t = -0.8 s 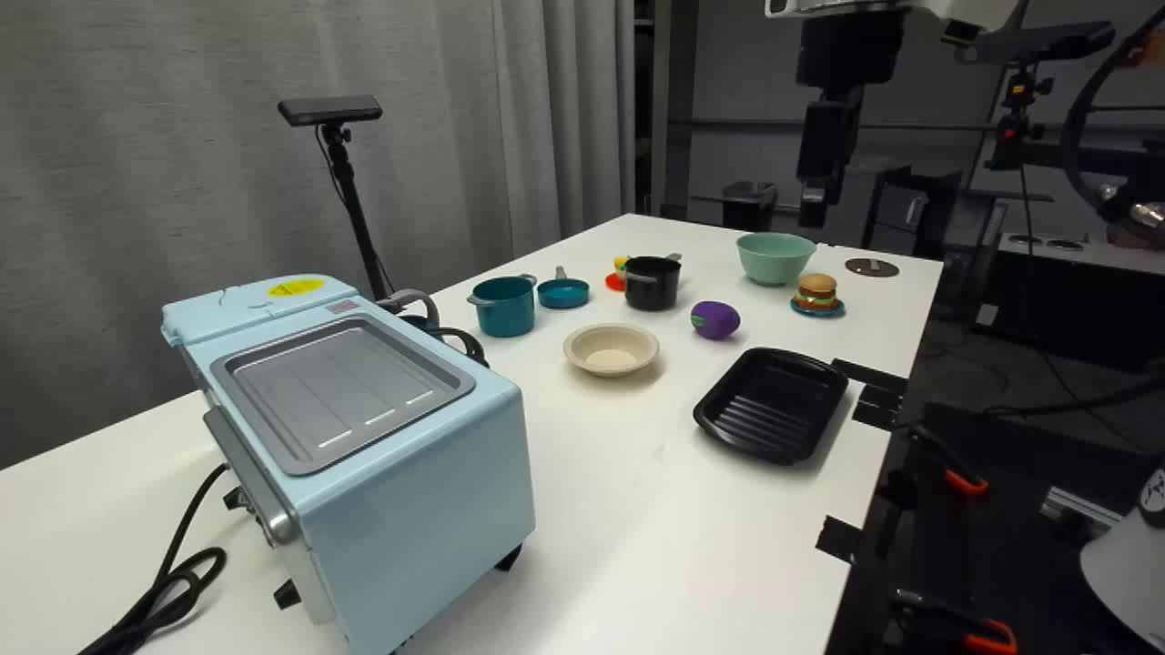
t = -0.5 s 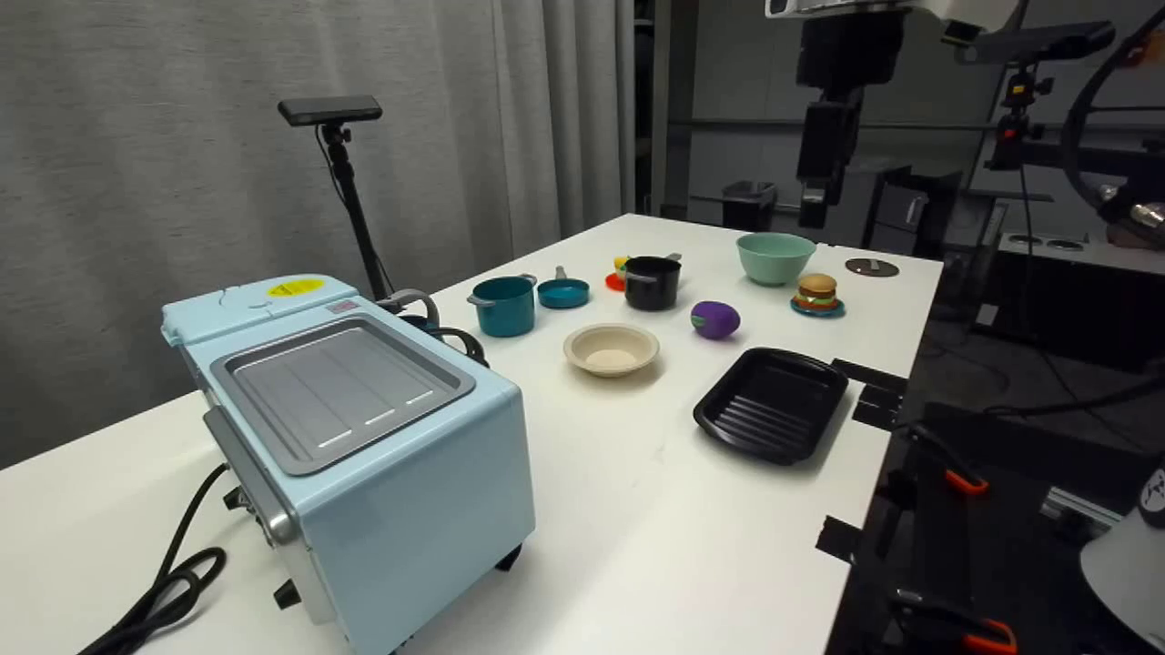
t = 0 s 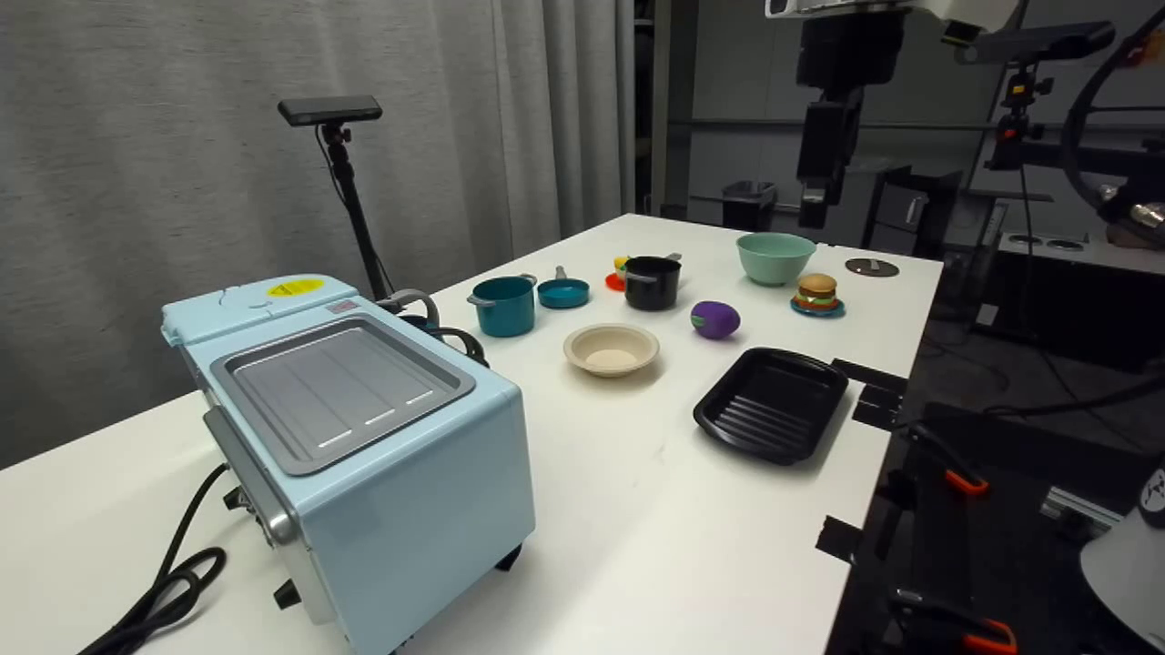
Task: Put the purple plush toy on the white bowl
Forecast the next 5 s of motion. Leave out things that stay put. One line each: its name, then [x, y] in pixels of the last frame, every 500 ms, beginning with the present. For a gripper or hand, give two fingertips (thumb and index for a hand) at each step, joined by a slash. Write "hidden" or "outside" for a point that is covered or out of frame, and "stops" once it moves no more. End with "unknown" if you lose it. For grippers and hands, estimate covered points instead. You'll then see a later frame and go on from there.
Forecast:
purple plush toy: [715, 320] [715, 320] [715, 320] [715, 320] [715, 320] [715, 320] [716, 320] [719, 319] [723, 319] [710, 300] [675, 260]
gripper: [827, 202]/[811, 224] [827, 202]/[811, 224] [827, 202]/[811, 224] [818, 194]/[800, 214] [776, 193]/[752, 208] [737, 234]/[709, 251] [711, 282]/[683, 303] [713, 302]/[686, 324] [734, 300]/[707, 322] [723, 314]/[709, 325] [677, 263]/[667, 268]

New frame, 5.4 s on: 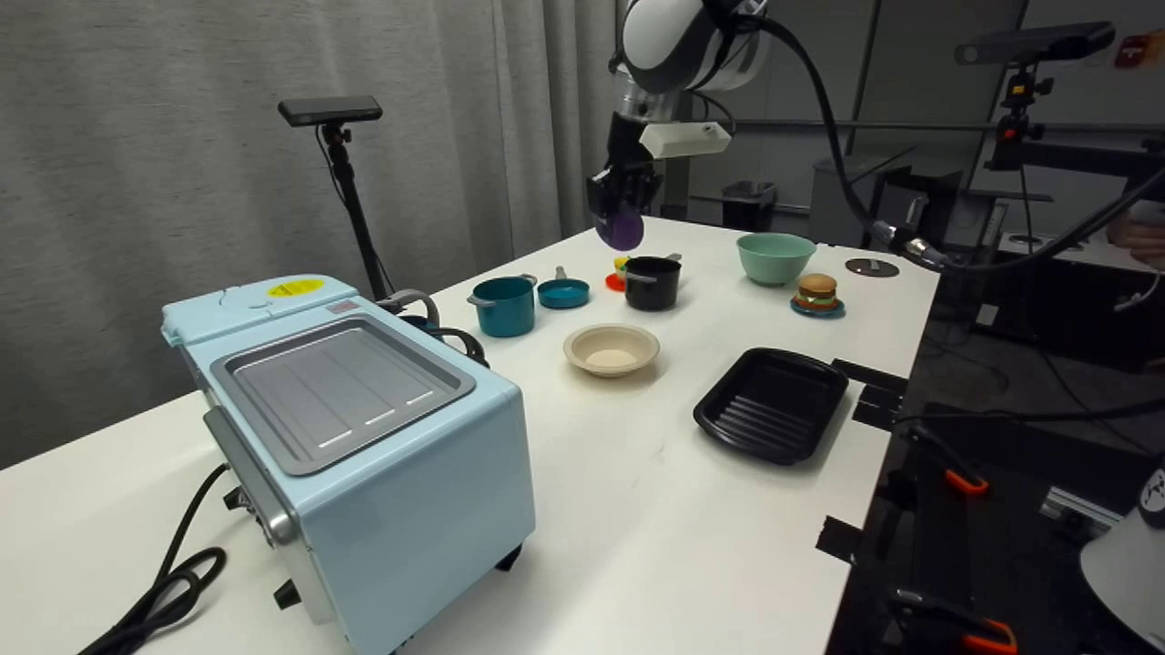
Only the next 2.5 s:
purple plush toy: [619, 227] [608, 278] [615, 333] [618, 346] stops
human hand: [1129, 222]/[1110, 237] [1103, 255]/[1075, 275] [1096, 295]/[1065, 309] [1120, 245]/[1084, 261] [1136, 218]/[1109, 233] outside
gripper: [622, 233]/[611, 236] [611, 285]/[600, 288] [618, 338]/[607, 342] [629, 344]/[602, 355] [629, 312]/[589, 325] [631, 282]/[589, 293]

